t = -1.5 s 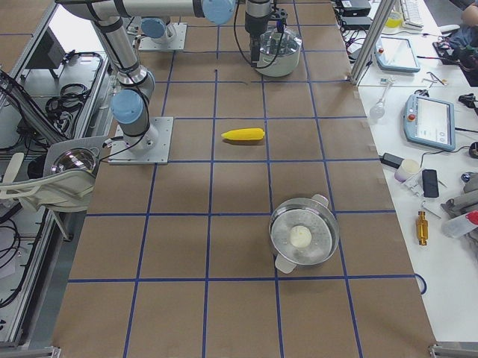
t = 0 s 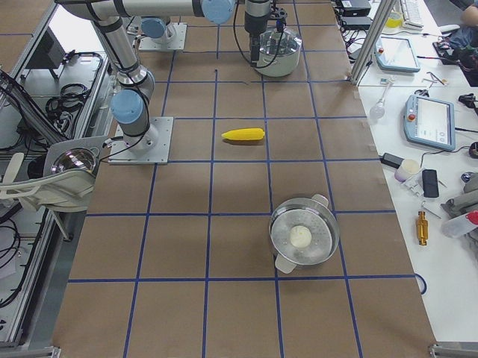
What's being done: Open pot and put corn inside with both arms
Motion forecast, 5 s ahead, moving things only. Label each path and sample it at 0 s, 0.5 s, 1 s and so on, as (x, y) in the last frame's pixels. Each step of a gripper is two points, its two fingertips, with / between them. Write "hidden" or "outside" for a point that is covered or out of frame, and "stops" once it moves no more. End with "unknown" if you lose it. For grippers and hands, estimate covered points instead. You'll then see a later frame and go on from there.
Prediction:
yellow corn cob: (243, 135) (243, 135) (243, 135) (243, 135) (243, 135) (243, 135) (243, 135) (243, 135) (243, 135) (243, 135) (251, 116)
glass pot lid: (276, 34) (276, 34) (276, 34) (276, 34) (276, 34) (276, 34) (276, 34) (276, 34) (276, 34) (277, 21) (274, 13)
left gripper: (255, 65)/(255, 60) (254, 64)/(254, 60) (254, 64)/(254, 60) (254, 64)/(254, 60) (255, 85)/(255, 80) (256, 108)/(256, 102) (255, 124)/(255, 117) (252, 132)/(252, 124) (248, 140)/(248, 131) (248, 142)/(248, 134) (256, 122)/(256, 115)
right gripper: outside outside outside outside outside outside (281, 31)/(281, 26) (281, 30)/(281, 26) (280, 29)/(280, 25) (281, 16)/(281, 12) (277, 8)/(277, 5)

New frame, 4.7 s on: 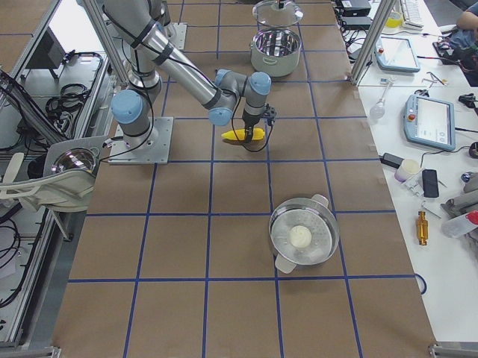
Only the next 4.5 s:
yellow corn cob: (243, 135) (258, 100) (272, 65) (281, 41) (282, 37) (280, 44) (278, 51) stops
glass pot lid: (277, 12) (271, 13) (265, 15) (261, 18) stops
left gripper: (248, 142)/(248, 134) (262, 107)/(262, 100) (275, 72)/(275, 66) (284, 48)/(284, 42) (285, 42)/(285, 36) (284, 47)/(284, 41) (284, 49)/(284, 44) (283, 41)/(283, 35) (274, 51)/(274, 46) (262, 66)/(262, 61)
right gripper: (281, 7)/(281, 4) (274, 9)/(274, 5) (268, 10)/(268, 7) (264, 14)/(264, 10) (264, 16)/(264, 13) (264, 16)/(264, 13) (264, 16)/(264, 12) (264, 10)/(264, 6) outside outside

